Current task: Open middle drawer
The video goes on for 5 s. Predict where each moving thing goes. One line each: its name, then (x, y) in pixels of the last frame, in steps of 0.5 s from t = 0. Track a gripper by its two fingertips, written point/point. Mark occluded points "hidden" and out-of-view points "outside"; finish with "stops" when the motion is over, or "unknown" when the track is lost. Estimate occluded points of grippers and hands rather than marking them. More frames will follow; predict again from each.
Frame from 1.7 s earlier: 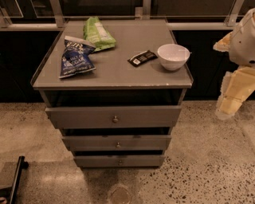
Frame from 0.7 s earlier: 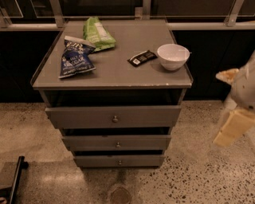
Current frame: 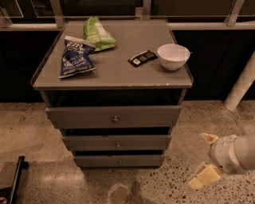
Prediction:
robot gripper: (201, 135)/(191, 186) (189, 141)/(177, 177) (179, 149)/(172, 166) (177, 154)/(175, 160) (175, 152)/(175, 155) (173, 148)/(173, 151) (168, 147)/(168, 150) (162, 140)/(162, 143) (160, 136)/(159, 139) (158, 135)/(158, 138) (157, 135)/(156, 137)

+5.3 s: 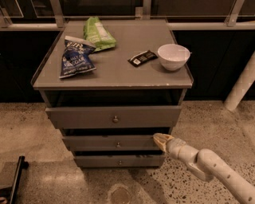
gray drawer with round knob: (117, 138) (117, 138) (117, 138) (117, 138) (117, 138) (117, 138) (117, 138) (117, 139) (117, 142) (116, 146) (116, 150)
robot gripper: (154, 135)/(154, 137) (151, 131)/(150, 133) (151, 130)/(150, 133) (149, 129)/(148, 132) (149, 128)/(148, 131) (149, 127)/(148, 129) (147, 128)/(146, 131) (147, 130)/(146, 132) (147, 134)/(146, 136) (146, 139)/(146, 141) (146, 143)/(145, 146)

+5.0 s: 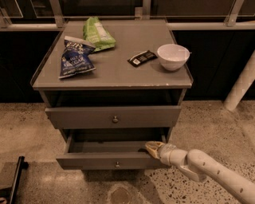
gray drawer with round knob: (116, 150) (116, 150) (116, 150) (116, 151) (116, 152) (115, 154) stops
robot gripper: (146, 143)/(145, 146) (146, 143)/(146, 145) (147, 142)/(147, 145) (146, 147)/(146, 149) (146, 148)/(146, 151) (146, 152)/(146, 155) (145, 157)/(145, 159) (146, 158)/(146, 161) (151, 151)/(150, 154) (154, 149)/(148, 159) (165, 139)/(144, 174)

